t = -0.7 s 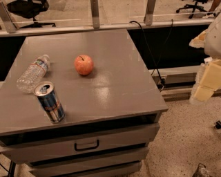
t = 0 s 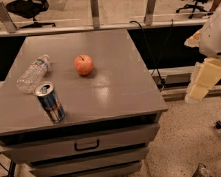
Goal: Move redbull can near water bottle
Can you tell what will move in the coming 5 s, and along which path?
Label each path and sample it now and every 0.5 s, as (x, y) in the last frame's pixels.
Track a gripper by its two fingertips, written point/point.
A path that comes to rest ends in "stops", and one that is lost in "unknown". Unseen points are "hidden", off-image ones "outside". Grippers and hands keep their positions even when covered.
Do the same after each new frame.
robot gripper: (190, 101)/(185, 44) (142, 105)/(139, 47) (94, 109)/(92, 50) (70, 119)/(68, 59) (69, 125)/(65, 69) (66, 131)/(62, 76) (59, 128)/(62, 69) (57, 128)/(61, 70) (55, 128)/(60, 70) (50, 124)/(56, 73) (44, 114)/(50, 81)

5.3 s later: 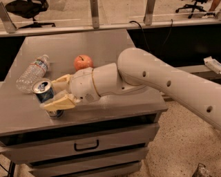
blue and silver Red Bull can: (48, 99) (47, 99) (49, 97) (53, 90) (56, 71) (55, 58) (51, 58) (49, 59) (48, 60) stops
robot gripper: (41, 106)/(46, 86) (41, 105)/(45, 86) (42, 103)/(46, 84) (46, 95)/(50, 77) (50, 76)/(53, 59) (49, 62)/(53, 47) (46, 61)/(50, 47) (44, 61)/(48, 48) (43, 63)/(47, 50) (43, 64)/(47, 51) (46, 69)/(52, 46)

